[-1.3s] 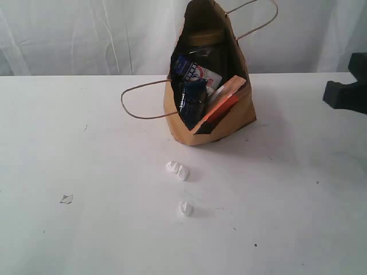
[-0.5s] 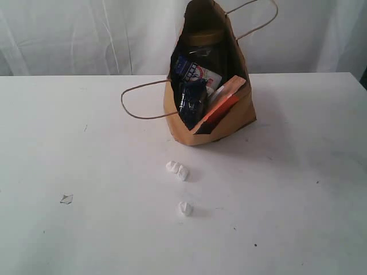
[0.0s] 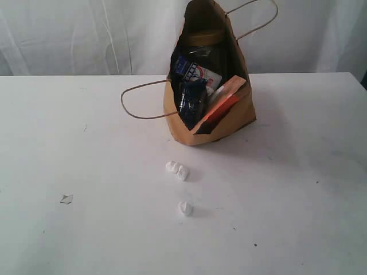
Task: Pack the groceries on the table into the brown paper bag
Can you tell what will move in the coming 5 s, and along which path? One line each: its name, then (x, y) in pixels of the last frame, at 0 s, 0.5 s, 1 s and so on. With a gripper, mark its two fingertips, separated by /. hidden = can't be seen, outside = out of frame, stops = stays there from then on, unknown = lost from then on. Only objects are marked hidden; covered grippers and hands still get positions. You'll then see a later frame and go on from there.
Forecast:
robot's left gripper: outside outside outside outside outside outside outside outside (102, 130)/(105, 131) (143, 168)/(144, 169) (178, 186)/(190, 222)

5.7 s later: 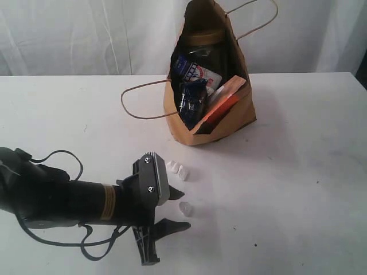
small white wrapped candy: (185, 209) (185, 209) hidden hidden hidden (170, 46) (180, 62) (191, 77) (193, 80) stops
robot's left gripper: (183, 197)/(192, 231) (185, 193)/(194, 225) (187, 205)/(189, 212) (174, 181)/(176, 187) (132, 82)/(136, 87) (169, 44)/(173, 49) (188, 54)/(194, 61) (180, 44)/(206, 74) (82, 12)/(117, 26) (22, 142)/(60, 139) (123, 147)/(145, 178)

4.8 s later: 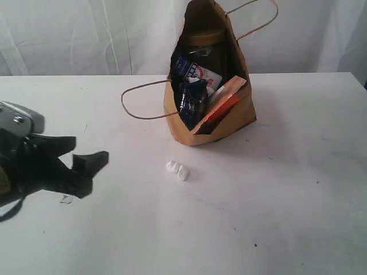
small white wrapped candy: (173, 167) (173, 167) (173, 167) (173, 167) (175, 166) (179, 163) (140, 150) (108, 56) (180, 79) (210, 89) (210, 89)
robot's left gripper: (76, 145)/(109, 155) (146, 133)/(167, 164) (167, 145)/(185, 169) (170, 162)/(180, 182) (176, 156)/(186, 175) (181, 162)/(183, 166) (138, 149)/(141, 152) (110, 52)/(113, 54) (191, 39)/(195, 42) (188, 42)/(225, 69) (170, 41)/(206, 70)

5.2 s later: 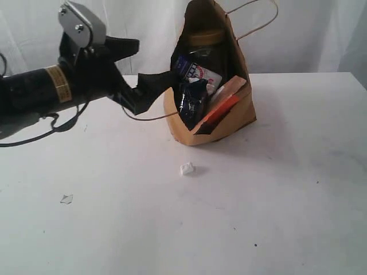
small white wrapped candy: (187, 168) (187, 168) (187, 168) (187, 168) (187, 168) (187, 168) hidden hidden hidden (147, 63) (180, 32)
robot's left gripper: (139, 50)/(177, 76) (99, 97)/(137, 125) (119, 153)/(157, 180) (174, 150)/(205, 190) (190, 151)/(217, 186) (189, 158)/(215, 192) (199, 173)/(202, 178) (157, 146)/(161, 147) (133, 113)/(137, 113) (141, 51)/(145, 52) (186, 29)/(190, 31)

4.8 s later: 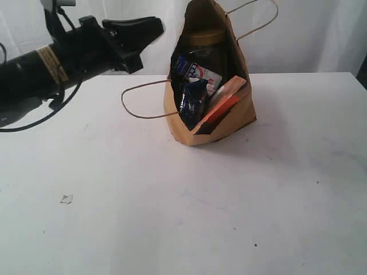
small white wrapped candy: (210, 89) (210, 89) (210, 89) (210, 89) (201, 95) (203, 93) (198, 95) (193, 98) (188, 101) stops
small white wrapped candy: (161, 26) (209, 42) (218, 84) (218, 86) (212, 93) (214, 92) (210, 94) (206, 96) (202, 98) stops
brown paper bag: (209, 80) (209, 80) (209, 80) (209, 80) (204, 83) (204, 82) (201, 84) (197, 85) (194, 86) stops
robot's left gripper: (162, 25)/(166, 25) (208, 37)/(215, 41) (201, 40)/(226, 55) (165, 75)/(175, 80) (150, 84)/(152, 86) (154, 72)/(156, 73) (146, 63)/(150, 65) (137, 40)/(160, 51) outside outside outside

